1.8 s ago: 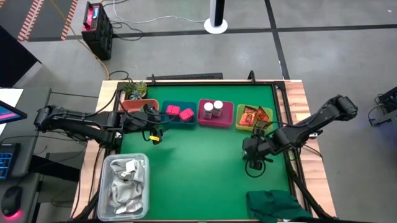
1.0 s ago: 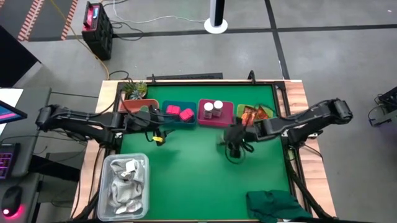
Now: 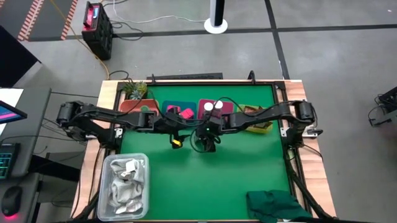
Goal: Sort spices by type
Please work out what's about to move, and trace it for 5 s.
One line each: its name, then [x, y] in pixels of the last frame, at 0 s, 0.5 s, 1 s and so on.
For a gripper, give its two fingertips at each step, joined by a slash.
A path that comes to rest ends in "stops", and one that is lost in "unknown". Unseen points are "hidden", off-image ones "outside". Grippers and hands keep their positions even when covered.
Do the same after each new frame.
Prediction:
green-lidded spice jar: [200, 133] [199, 137] [198, 138] [198, 138] [198, 138] [197, 138] [196, 136] [192, 131] [167, 116] [148, 107] [144, 108]
robot's left gripper: [188, 122]/[190, 135] [189, 122]/[191, 135] [191, 121]/[194, 133] [200, 120]/[203, 133] [205, 127]/[206, 139] [207, 130]/[207, 142] [206, 132]/[206, 141] [201, 128]/[201, 135] [174, 109]/[177, 116] [153, 99]/[158, 105] [141, 97]/[147, 102]
robot's right gripper: [199, 140]/[198, 131] [200, 138]/[199, 126] [212, 134]/[213, 122] [215, 134]/[217, 122] [221, 137]/[223, 125] stops

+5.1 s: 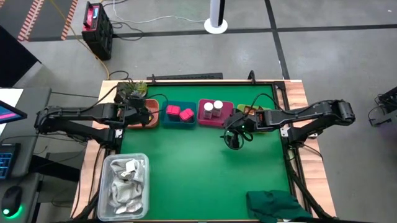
robot's left gripper: [139, 97]/[145, 102] [131, 99]/[138, 102] [134, 104]/[141, 107] [142, 108]/[148, 112] [151, 111]/[156, 117] [153, 113]/[157, 118] [151, 111]/[157, 118] [159, 106]/[163, 114] [165, 120]/[168, 129] [160, 124]/[162, 132] [160, 130]/[160, 138]
robot's right gripper: [220, 137]/[222, 125] [220, 137]/[222, 125] [220, 137]/[221, 125] [220, 137]/[221, 125] [220, 137]/[221, 125] [220, 137]/[221, 125] [220, 137]/[221, 125] [220, 136]/[221, 124] [233, 127]/[236, 116] [245, 130]/[247, 120] [248, 137]/[248, 127]

